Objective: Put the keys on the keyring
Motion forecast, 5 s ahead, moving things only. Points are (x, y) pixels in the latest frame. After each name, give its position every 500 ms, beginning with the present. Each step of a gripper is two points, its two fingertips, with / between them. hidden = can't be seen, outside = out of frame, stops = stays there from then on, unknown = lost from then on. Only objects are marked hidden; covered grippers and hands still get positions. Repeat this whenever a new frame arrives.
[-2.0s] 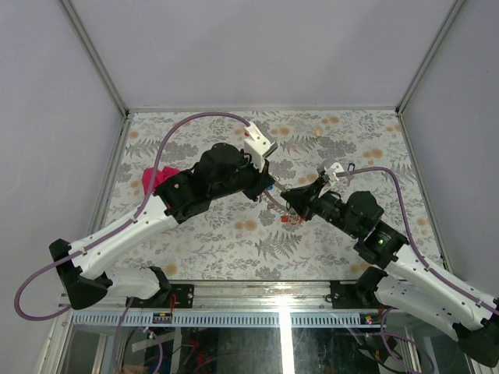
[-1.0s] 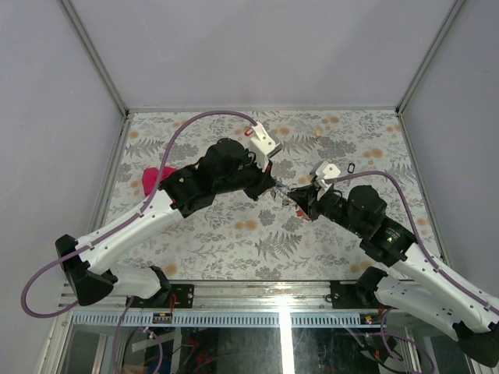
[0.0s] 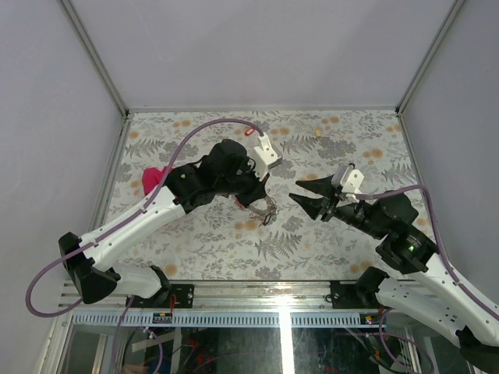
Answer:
large metal keyring with tagged keys: (259, 206) (270, 233) (271, 236) (264, 238) (266, 232) (272, 229) (280, 226) (284, 227) (285, 231) (288, 234) (292, 237)
key with blue tag: hidden hidden (266, 219) (265, 219) (267, 216) (270, 214) (275, 213) (278, 214) (278, 218) (278, 221) (280, 222)
robot's left gripper: (266, 195)/(266, 195) (263, 213)/(263, 213) (265, 224)/(265, 224) (265, 227)/(265, 227) (266, 219)/(266, 223) (263, 198)/(266, 211) (256, 188)/(262, 200) (254, 189)/(261, 201) (246, 174)/(255, 184) (262, 172)/(268, 184) (268, 182)/(268, 210)
robot's right gripper: (289, 193)/(295, 182) (278, 216)/(280, 204) (271, 224)/(271, 215) (268, 225)/(268, 220) (268, 222)/(268, 222) (278, 216)/(278, 216) (283, 216)/(283, 216) (284, 220)/(284, 220) (286, 214)/(286, 214) (300, 215)/(300, 215) (299, 218)/(299, 218)

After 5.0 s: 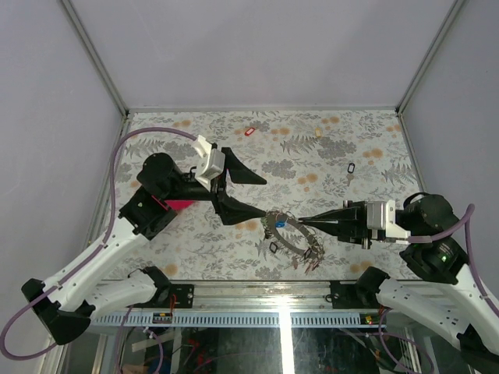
large metal keyring with tagged keys: (292, 237) (282, 237) (279, 225) (280, 227) (280, 230) (280, 231) (276, 231) (274, 237) (274, 242) (273, 244) (271, 248)
key with blue tag: (280, 222) (269, 224) (265, 211) (267, 214) (270, 218) (270, 219) (268, 220) (266, 226) (267, 231) (266, 233) (265, 236)
robot's left gripper: (268, 183)/(267, 211) (274, 186)/(266, 220) (277, 200)/(271, 219) (275, 212)/(274, 214) (277, 214)/(276, 216) (277, 214)/(276, 216) (275, 216)/(274, 218) (273, 221)/(272, 223) (274, 227)/(273, 228) (274, 229)/(273, 231) (273, 232)/(271, 234)
robot's right gripper: (298, 218)/(298, 218) (288, 217)/(288, 217) (282, 210)/(282, 210) (285, 208)/(285, 208) (290, 212)/(290, 212) (292, 211)/(292, 211) (291, 211)/(291, 211) (290, 219)/(290, 219) (287, 226)/(287, 226) (287, 228)/(287, 228) (284, 232)/(284, 232)

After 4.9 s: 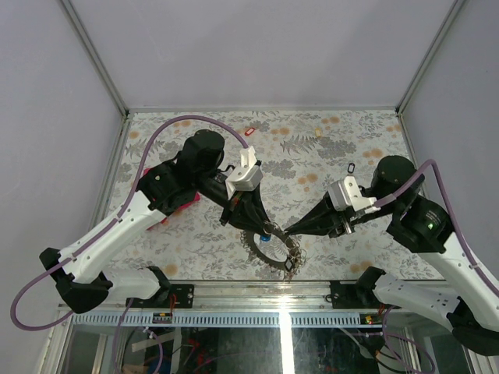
robot's right gripper: (284, 232)/(284, 232) (281, 235)/(281, 235) (283, 237)/(283, 237) (286, 237)/(286, 237) (284, 237)/(284, 237) (282, 239)/(282, 239) (281, 241)/(281, 241) (284, 243)/(284, 243) (283, 244)/(283, 244) (281, 244)/(281, 244) (281, 235)/(281, 235)

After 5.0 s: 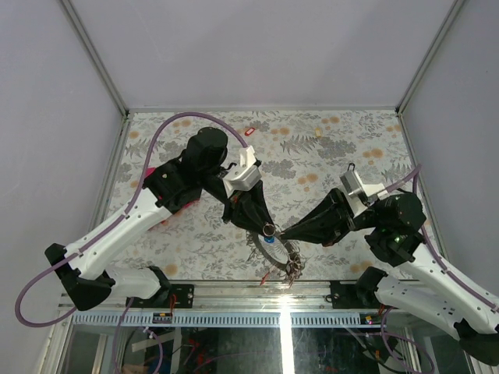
large metal keyring with tagged keys: (275, 249) (281, 242) (286, 216) (286, 214) (284, 214) (281, 218) (281, 214) (276, 215) (282, 233) (273, 239) (277, 237)
key with blue tag: (269, 237) (276, 228) (292, 203) (289, 199) (286, 197) (283, 198) (289, 200) (288, 205) (279, 217) (276, 218) hidden
robot's left gripper: (276, 230)/(274, 233) (282, 206)/(276, 222) (273, 192)/(271, 209) (276, 188)/(275, 201) (280, 191)/(278, 201) (281, 194)/(280, 198) (282, 194)/(282, 195) (279, 201)/(279, 201) (277, 216)/(277, 216) (275, 219)/(275, 219) (275, 220)/(275, 221)
robot's right gripper: (281, 234)/(281, 234) (281, 222)/(281, 222) (286, 206)/(286, 206) (284, 200)/(284, 200) (284, 198)/(284, 198) (282, 196)/(282, 196) (283, 197)/(284, 195) (293, 204)/(295, 195) (285, 219)/(287, 208) (277, 225)/(278, 215) (275, 221)/(275, 220)

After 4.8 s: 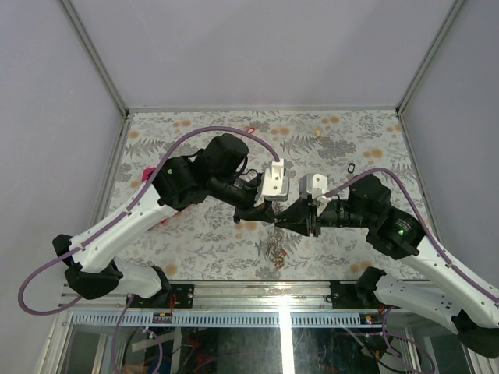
large metal keyring with tagged keys: (276, 238) (278, 235) (284, 233) (291, 231) (288, 228) (285, 229) (288, 224) (288, 227) stops
robot's left gripper: (275, 220)/(275, 220) (276, 216)/(275, 222) (266, 179)/(270, 196) (248, 153)/(260, 157) (242, 127)/(255, 131) (235, 127)/(248, 130) (238, 122)/(250, 125) (241, 122)/(250, 125) (242, 126)/(247, 129) (244, 128)/(246, 129) (241, 131)/(246, 133)
robot's right gripper: (276, 223)/(276, 217) (275, 222)/(275, 222) (290, 217)/(290, 217) (296, 212)/(296, 212) stops

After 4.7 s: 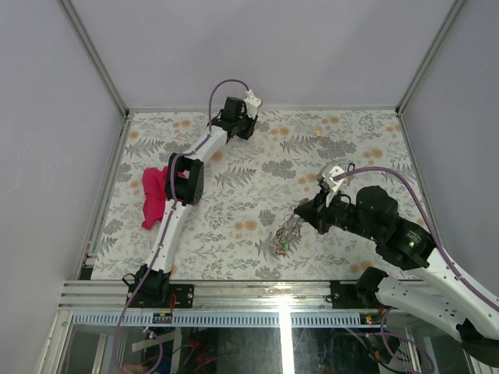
large metal keyring with tagged keys: (290, 228) (292, 228) (293, 228) (297, 229) (303, 232) (306, 234) (304, 233) (303, 232) (303, 233) (302, 232) (300, 223)
key with red tag: hidden hidden hidden hidden hidden (247, 210) (247, 210) (247, 209) (248, 208) (250, 206) (256, 199)
robot's left gripper: (241, 129)/(245, 131) (242, 132)/(248, 134) (241, 148)/(248, 149) (245, 183)/(254, 184) (245, 197)/(256, 200) (240, 178)/(248, 181) (245, 195)/(254, 199) (247, 203)/(254, 206) (249, 205)/(252, 207) (253, 198)/(253, 198) (260, 192)/(260, 192)
robot's right gripper: (296, 209)/(296, 209) (298, 210)/(298, 210) (300, 210)/(300, 210) (308, 212)/(308, 212) (312, 215)/(312, 215) (313, 214)/(313, 214) (311, 215)/(311, 215) (311, 215)/(311, 215) (310, 216)/(310, 216) (311, 214)/(311, 214) (308, 206)/(308, 206)

